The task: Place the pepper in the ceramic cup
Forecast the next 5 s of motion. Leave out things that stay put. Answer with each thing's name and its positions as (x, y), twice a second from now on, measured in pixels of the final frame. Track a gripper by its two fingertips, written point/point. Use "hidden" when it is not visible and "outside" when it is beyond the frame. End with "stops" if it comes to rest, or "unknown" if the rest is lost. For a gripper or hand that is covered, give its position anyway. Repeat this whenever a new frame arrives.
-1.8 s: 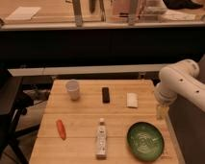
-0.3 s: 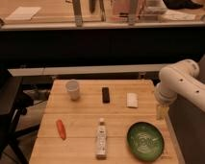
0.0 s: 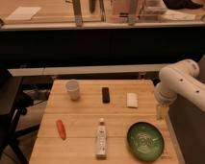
robot's right gripper: (158, 119)/(152, 96) (151, 118)/(144, 95) (145, 118)/(136, 95) (133, 118)/(123, 96) (127, 119)/(115, 97) (119, 120)/(105, 99) (109, 120)/(93, 101) (100, 121)/(84, 104) (95, 122)/(78, 106) (91, 123)/(73, 108) (87, 123)/(69, 109)

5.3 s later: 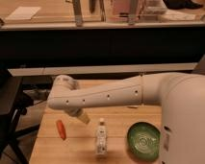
robot's right gripper: (86, 124)/(67, 110) (82, 124)/(63, 112) (77, 125)/(58, 113) (75, 127)/(55, 116) (73, 128)/(53, 117) (71, 128)/(52, 118) (70, 129)/(50, 119) (69, 129)/(49, 120) (68, 129)/(48, 122) stops

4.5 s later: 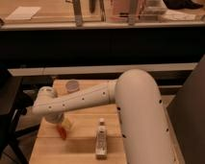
robot's right gripper: (67, 130)/(47, 123) (67, 129)/(48, 122) (67, 128)/(47, 123) (67, 128)/(45, 122) (66, 129)/(45, 123) (67, 129)/(46, 123) (68, 129)/(47, 124) (69, 129)/(47, 125) (69, 129)/(47, 126) (70, 129)/(48, 127) (71, 129)/(49, 127)

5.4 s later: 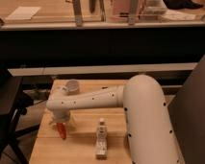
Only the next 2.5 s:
robot's right gripper: (71, 129)/(49, 127) (71, 129)/(49, 127) (72, 129)/(50, 127) (73, 129)/(51, 128) (73, 130)/(51, 129) (73, 130)/(52, 129)

